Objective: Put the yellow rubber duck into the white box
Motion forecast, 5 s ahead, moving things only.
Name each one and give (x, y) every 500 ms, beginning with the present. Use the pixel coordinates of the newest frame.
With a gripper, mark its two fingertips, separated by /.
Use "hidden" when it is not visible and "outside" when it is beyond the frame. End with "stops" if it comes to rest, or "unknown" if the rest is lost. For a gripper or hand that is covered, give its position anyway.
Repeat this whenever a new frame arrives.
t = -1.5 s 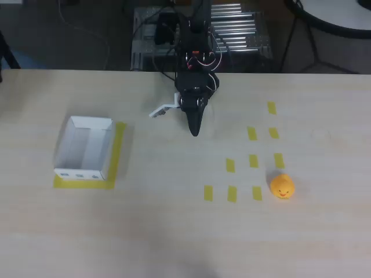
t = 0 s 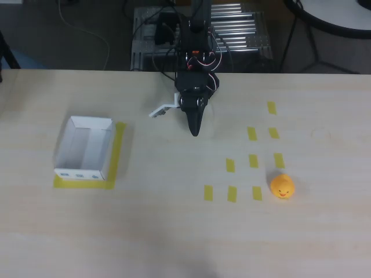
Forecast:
yellow rubber duck: (282, 186) (282, 186) (282, 186) (282, 186) (282, 186) (282, 186) (282, 186) (274, 179) (261, 166) (156, 88) (98, 97)
gripper: (196, 136)/(196, 136) (196, 136)/(196, 136) (196, 136)/(196, 136) (196, 137)/(196, 137) (204, 145)/(213, 153) (250, 165)/(287, 185) (265, 176)/(302, 196) (267, 182)/(289, 194) (273, 189)/(280, 194) (137, 76)/(136, 72) (93, 106)/(87, 105)

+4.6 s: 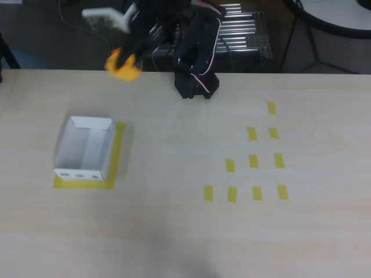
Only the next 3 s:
yellow rubber duck: (123, 64) (92, 106) (79, 133) (78, 146) stops
gripper: (117, 77)/(114, 74) (91, 112)/(85, 112) (82, 134)/(75, 136) (78, 137)/(60, 146) (75, 132)/(72, 132) (186, 120)/(186, 120) (193, 135)/(193, 135)

